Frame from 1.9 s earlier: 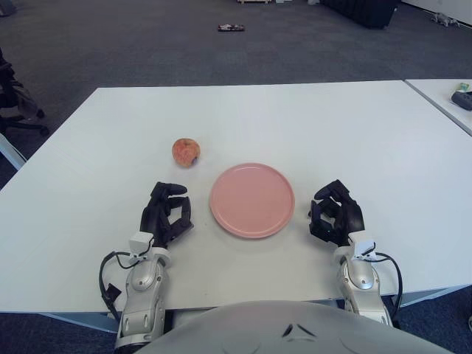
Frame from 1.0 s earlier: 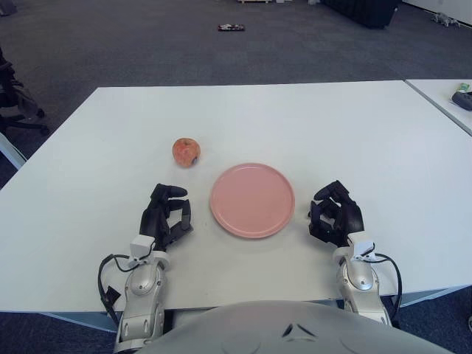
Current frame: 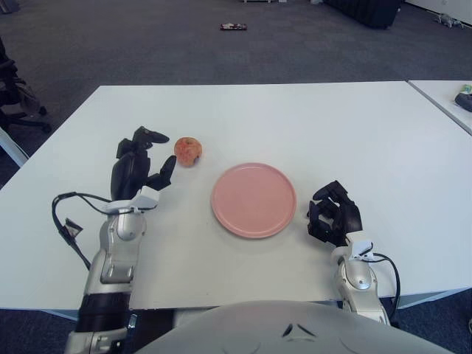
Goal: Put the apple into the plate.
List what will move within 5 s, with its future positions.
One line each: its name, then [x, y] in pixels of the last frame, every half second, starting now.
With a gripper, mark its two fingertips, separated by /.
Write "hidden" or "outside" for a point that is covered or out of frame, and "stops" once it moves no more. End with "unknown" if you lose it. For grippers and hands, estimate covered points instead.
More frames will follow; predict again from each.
left gripper: [174, 156]/[168, 139] [181, 154]/[172, 119] [188, 151]/[176, 99] [191, 152]/[184, 97] [192, 157]/[193, 108] [192, 162]/[195, 117] [194, 165]/[197, 122] [197, 165]/[198, 123] [199, 164]/[200, 123] stops

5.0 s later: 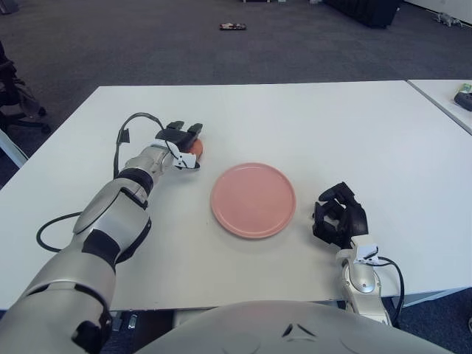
red apple: [189, 150] [189, 149] [187, 149] [185, 149] [184, 149] [183, 149] [183, 148] [182, 143] [183, 135] [186, 126] [194, 122]
left gripper: [198, 166]/[201, 125] [190, 167]/[203, 132] [187, 167]/[201, 136] [183, 167]/[199, 138] [182, 167]/[199, 139] [182, 167]/[198, 139] [182, 165]/[198, 139] [183, 160]/[198, 135] [186, 152]/[199, 125] [190, 142]/[201, 112] [199, 138]/[210, 106]

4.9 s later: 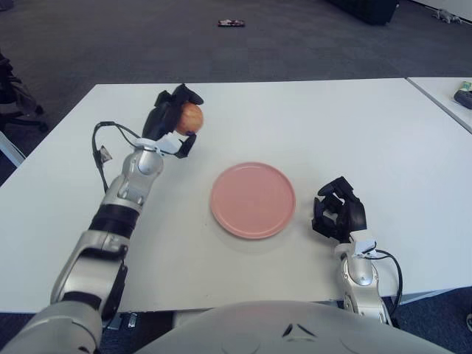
red apple: [187, 119] [223, 137] [252, 163] [265, 195] [269, 208] [269, 206] [269, 207] [270, 210] stops
left gripper: [192, 134]/[202, 102] [224, 154]/[243, 124] [247, 180]/[275, 155] [255, 209]/[289, 195] [257, 220]/[292, 212] [258, 218]/[292, 211] [260, 221]/[294, 210] [263, 229]/[300, 203] [267, 237]/[306, 195] [268, 239]/[307, 189] [258, 204]/[290, 147]

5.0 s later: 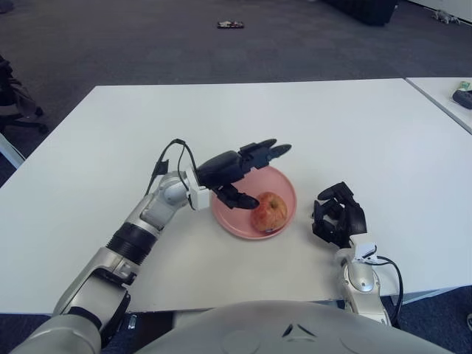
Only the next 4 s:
left gripper: [258, 204]/[290, 147] [234, 176]/[247, 119] [203, 171]/[218, 118] [184, 173]/[195, 133] [182, 175]/[186, 145] [183, 177]/[182, 156] [185, 182]/[178, 169] [188, 187]/[183, 173] [191, 190]/[187, 177]

